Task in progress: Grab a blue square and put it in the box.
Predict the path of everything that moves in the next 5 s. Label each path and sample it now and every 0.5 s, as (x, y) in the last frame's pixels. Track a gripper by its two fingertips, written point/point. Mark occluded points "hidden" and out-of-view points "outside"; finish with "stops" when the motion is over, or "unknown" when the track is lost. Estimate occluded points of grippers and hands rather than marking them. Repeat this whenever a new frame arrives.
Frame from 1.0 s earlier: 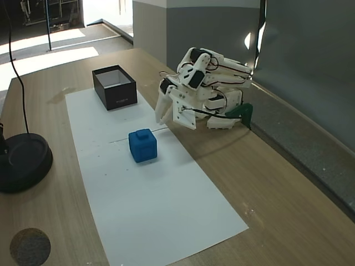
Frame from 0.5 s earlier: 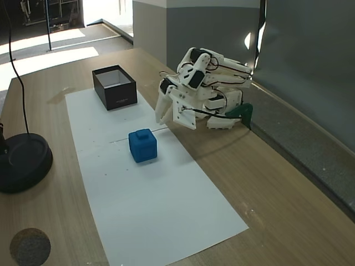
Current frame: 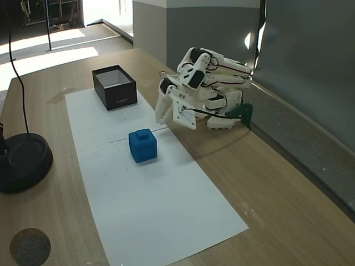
blue cube block: (143, 146) (143, 146) (143, 146) (143, 146) (143, 146) (144, 145) (118, 109) (113, 74) (110, 68) (110, 78) (111, 84)
gripper: (159, 124)/(159, 124) (159, 124)/(159, 124) (142, 101)/(137, 94) (153, 111)/(130, 107) (162, 124)/(135, 136) (159, 139)/(133, 153) (130, 118)/(116, 121) (113, 46)/(104, 40) (115, 74)/(107, 70) (114, 72)/(108, 70) (118, 29)/(118, 29)

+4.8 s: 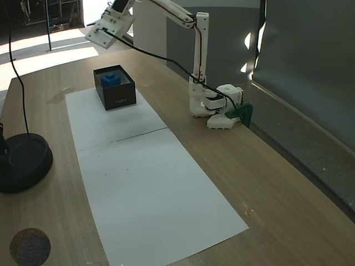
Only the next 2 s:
gripper: (103, 49)/(103, 48) (167, 29)/(167, 29) (163, 39)/(163, 39) (139, 101)/(139, 101) (156, 120)/(156, 120)

